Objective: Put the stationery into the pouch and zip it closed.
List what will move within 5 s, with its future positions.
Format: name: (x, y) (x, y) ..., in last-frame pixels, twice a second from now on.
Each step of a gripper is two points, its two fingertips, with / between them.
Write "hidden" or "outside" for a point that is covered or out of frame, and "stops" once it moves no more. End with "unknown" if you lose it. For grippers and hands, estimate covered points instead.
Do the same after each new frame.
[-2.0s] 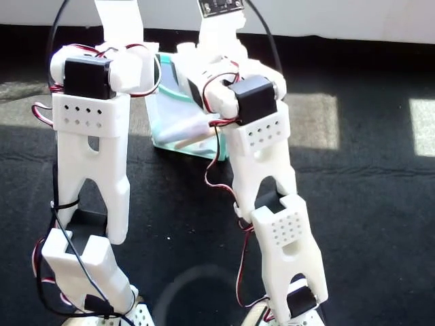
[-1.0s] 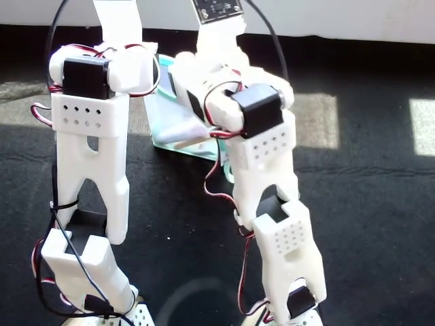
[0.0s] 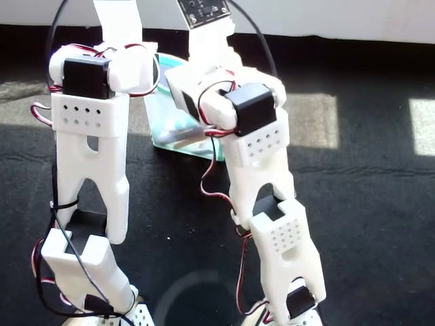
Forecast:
right gripper: (194, 98)/(219, 90) (255, 95)/(281, 89) (272, 118)/(297, 114) (239, 143)/(259, 134) (229, 140)/(246, 130) (226, 136)/(242, 125) (209, 140)/(226, 129) (201, 139)/(221, 129) (207, 128)/(231, 122) (212, 122)/(238, 119) (214, 121)/(241, 121)

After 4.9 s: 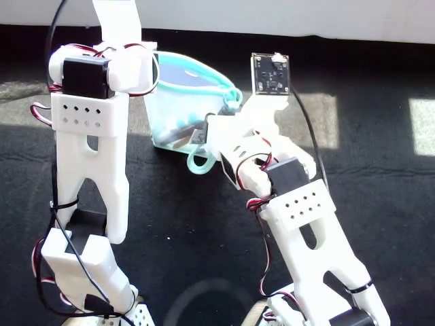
translucent teal zipper pouch: (188, 107) (188, 108) (188, 107) (188, 107) (188, 108) (188, 107) (188, 106) (187, 106) (187, 110) (202, 104) (216, 101)
left gripper: (150, 78)/(145, 78) (150, 77)/(146, 77) (151, 76)/(147, 76) (151, 75)/(147, 75) (151, 75)/(147, 75) (151, 75)/(147, 75) (152, 73)/(147, 73) (151, 73)/(133, 73) (133, 70)/(107, 75) (161, 100)/(134, 101) (186, 123)/(157, 121)
right gripper: (213, 120)/(241, 120) (217, 126)/(245, 126) (216, 123)/(242, 121) (218, 124)/(241, 120) (222, 126)/(240, 122) (225, 123)/(239, 118) (227, 111)/(235, 105) (232, 111)/(239, 106) (236, 100)/(243, 95) (237, 73)/(245, 69) (238, 52)/(246, 48)

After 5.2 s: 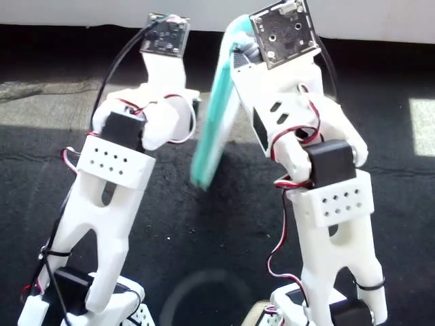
translucent teal zipper pouch: (217, 103) (232, 117) (231, 115) (228, 116) (224, 116) (210, 131) (191, 146) (186, 155) (178, 152) (163, 141) (161, 140)
left gripper: (190, 122)/(160, 119) (223, 120)/(184, 110) (233, 117)/(189, 104) (237, 109)/(208, 98) (228, 101)/(218, 97) (214, 108)/(207, 105) (201, 112)/(194, 110) (199, 113)/(192, 111) (189, 108)/(181, 106) (164, 94)/(156, 91) (161, 92)/(153, 89)
right gripper: (238, 52)/(246, 48) (234, 63)/(241, 59) (240, 52)/(248, 48) (243, 55)/(251, 51) (254, 56)/(261, 52) (254, 59)/(261, 56) (251, 63)/(257, 59) (251, 65)/(258, 62) (264, 76)/(275, 72) (293, 96)/(313, 92) (292, 97)/(316, 94)

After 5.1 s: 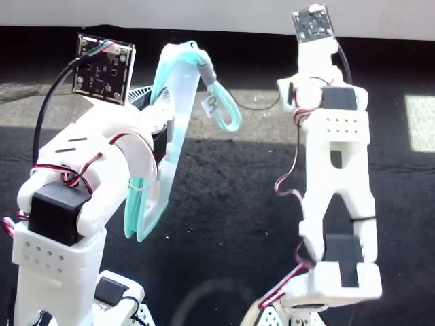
translucent teal zipper pouch: (161, 141) (163, 143) (163, 145) (163, 147) (161, 148) (161, 148) (163, 147) (163, 151) (172, 153) (171, 158) (167, 163)
left gripper: (161, 92)/(153, 89) (162, 95)/(153, 92) (161, 98)/(153, 95) (161, 101)/(153, 98) (162, 103)/(154, 100) (163, 105)/(155, 101) (164, 106)/(156, 103) (167, 109)/(159, 105) (175, 113)/(167, 109) stops
right gripper: (290, 96)/(315, 93) (257, 92)/(280, 86) (224, 88)/(244, 80) (190, 84)/(207, 73) (190, 87)/(203, 76) (189, 88)/(199, 78) (189, 85)/(197, 77) (191, 91)/(198, 85) (217, 84)/(222, 79) (227, 85)/(232, 80) (232, 90)/(237, 86)

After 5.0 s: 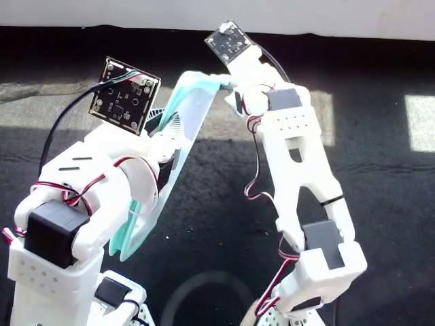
translucent teal zipper pouch: (167, 163) (168, 168) (167, 169) (163, 166) (159, 163) (160, 162) (161, 157) (163, 145) (149, 135) (211, 147) (222, 192)
left gripper: (173, 114)/(165, 110) (177, 115)/(169, 111) (178, 114)/(169, 110) (170, 112)/(161, 108) (163, 111)/(155, 107) (164, 111)/(155, 107) (164, 109)/(156, 105) (166, 107)/(160, 104) (161, 110)/(154, 107) (227, 136)/(217, 131) (227, 128)/(200, 115)
right gripper: (231, 89)/(237, 85) (238, 98)/(243, 95) (239, 99)/(244, 96) (241, 93)/(246, 89) (234, 93)/(244, 87) (216, 103)/(235, 94) (244, 102)/(265, 96) (331, 110)/(356, 109) (359, 129)/(382, 132) (360, 155)/(383, 158) (349, 170)/(372, 172)

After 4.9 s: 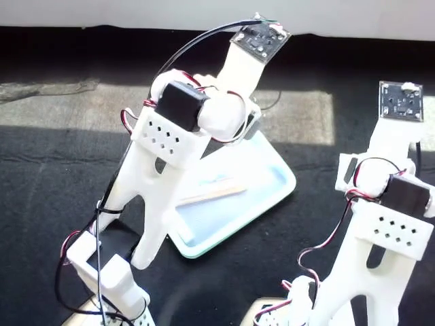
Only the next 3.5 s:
left gripper: (238, 132)/(211, 118) (158, 132)/(136, 127) (113, 184)/(98, 184) (117, 222)/(108, 222) (116, 233)/(110, 233) stops
right gripper: (349, 168)/(372, 170) (332, 187)/(355, 188) (300, 214)/(320, 213) (288, 233)/(303, 231) (292, 236)/(303, 235) stops

